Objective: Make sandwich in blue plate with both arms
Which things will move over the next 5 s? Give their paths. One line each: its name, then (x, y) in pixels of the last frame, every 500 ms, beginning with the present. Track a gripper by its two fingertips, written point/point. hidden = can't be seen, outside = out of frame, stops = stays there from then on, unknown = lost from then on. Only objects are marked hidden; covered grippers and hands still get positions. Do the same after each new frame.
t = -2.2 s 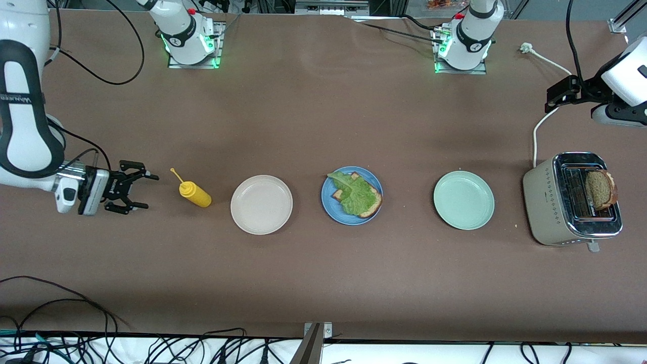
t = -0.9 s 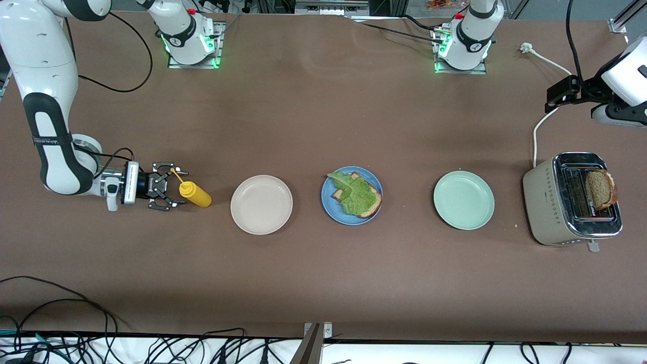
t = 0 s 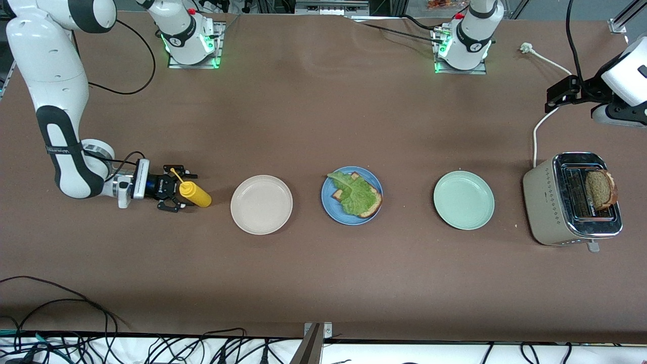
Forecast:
yellow mustard bottle: (194, 193) (197, 192) (199, 189) (202, 198) (211, 200) (237, 195) (276, 184) (297, 165) (307, 163) (300, 170) (298, 174)
robot's right gripper: (194, 203)/(197, 177) (203, 204)/(206, 179) (210, 202)/(212, 186) (212, 210)/(212, 204) (211, 206)/(212, 199) (228, 195)/(230, 189) (249, 182)/(251, 176) (274, 160)/(277, 155) (286, 161)/(287, 157) (279, 170)/(280, 166) (279, 172)/(280, 168)

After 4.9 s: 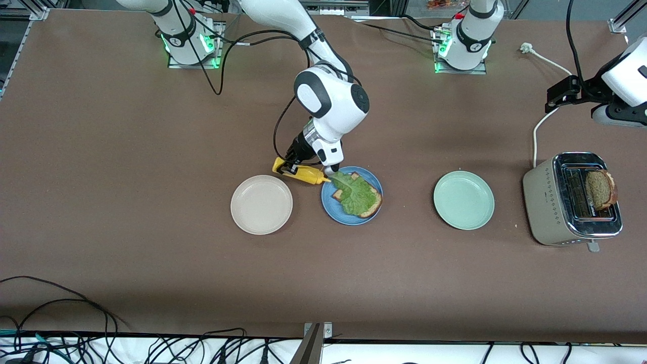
yellow mustard bottle: (300, 172) (290, 180) (276, 187) (238, 187) (202, 188) (196, 193) (196, 196) (202, 197) stops
robot's right gripper: (279, 172)/(280, 168) (278, 175)/(280, 171) (248, 183)/(251, 178) (214, 184)/(215, 178) (202, 188)/(201, 182) (202, 197)/(201, 191) (203, 202)/(202, 197) (213, 203)/(212, 199) (218, 205)/(216, 199) (207, 215)/(204, 193) (177, 217)/(174, 192)

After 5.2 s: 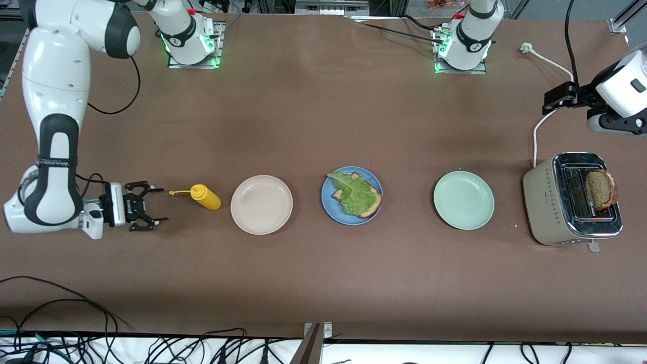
toasted bread slice: (600, 190) (600, 190) (600, 190) (600, 190) (600, 190) (600, 190) (600, 190) (600, 188) (596, 175) (544, 164) (448, 152)
robot's left gripper: (545, 110)/(586, 115) (551, 111)/(592, 115) (573, 126)/(613, 129) (608, 152)/outside (618, 171)/outside (605, 181)/(639, 190) (595, 183)/(608, 186) (602, 180)/(607, 180) (619, 157)/(622, 158) (563, 151)/(567, 152) (460, 145)/(462, 147)
robot's right gripper: (166, 217)/(163, 191) (136, 214)/(137, 184) (120, 198)/(130, 168) (104, 176)/(127, 152) (97, 156)/(132, 143) (68, 141)/(108, 134) (62, 141)/(103, 134) (54, 144)/(97, 139) (44, 144)/(88, 140) (35, 144)/(79, 140) (29, 143)/(74, 140)

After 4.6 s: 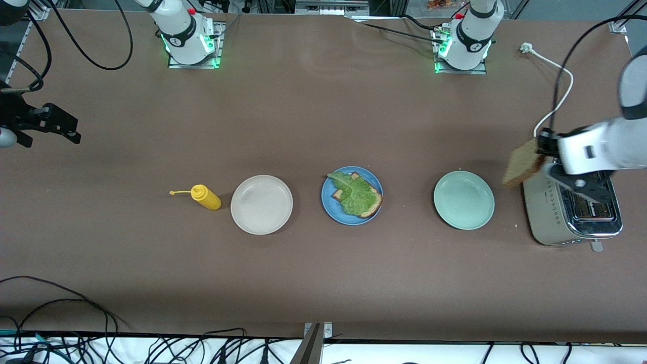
toasted bread slice: (524, 163) (427, 149) (368, 158) (362, 169) (359, 180) (359, 187) stops
robot's left gripper: (539, 149)/(542, 151) (440, 143)/(442, 145) (380, 156)/(382, 157) (363, 174)/(364, 175) (367, 179)/(368, 180) (378, 186)/(383, 191) (385, 186)/(396, 201) (402, 183)/(417, 201) (448, 155)/(470, 177) (494, 116)/(529, 133) (529, 107)/(574, 120)
robot's right gripper: (32, 143)/(77, 140) (25, 143)/(70, 141) stops

